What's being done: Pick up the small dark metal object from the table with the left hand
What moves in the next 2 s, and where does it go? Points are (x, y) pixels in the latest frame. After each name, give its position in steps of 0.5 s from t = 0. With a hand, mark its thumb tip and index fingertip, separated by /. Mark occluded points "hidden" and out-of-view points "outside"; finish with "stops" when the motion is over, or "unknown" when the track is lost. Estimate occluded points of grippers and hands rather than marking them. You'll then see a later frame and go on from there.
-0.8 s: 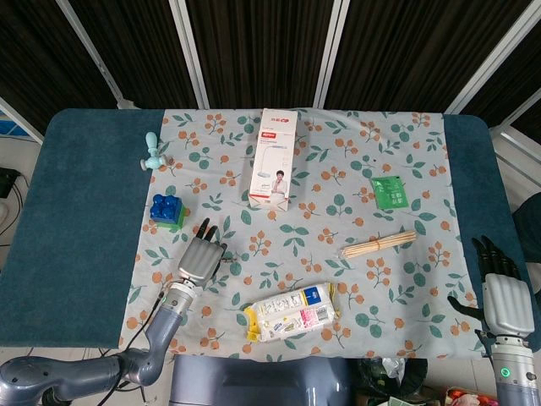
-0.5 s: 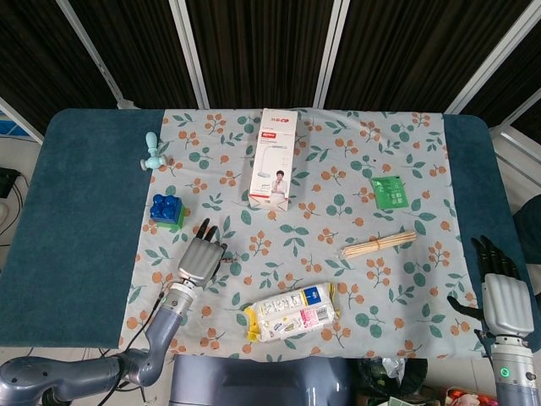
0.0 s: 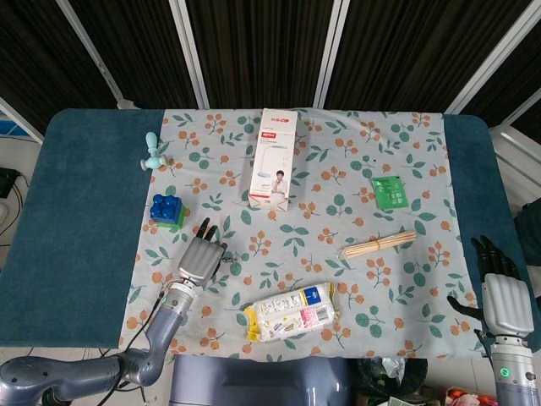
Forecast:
small dark metal drill bit: (225, 260) (226, 260) (230, 243) (240, 224) (262, 205)
left robot hand: (219, 261)/(222, 255) (220, 261)/(223, 255) (224, 245)/(226, 239) (232, 227)/(234, 221) (253, 207)/(255, 200)

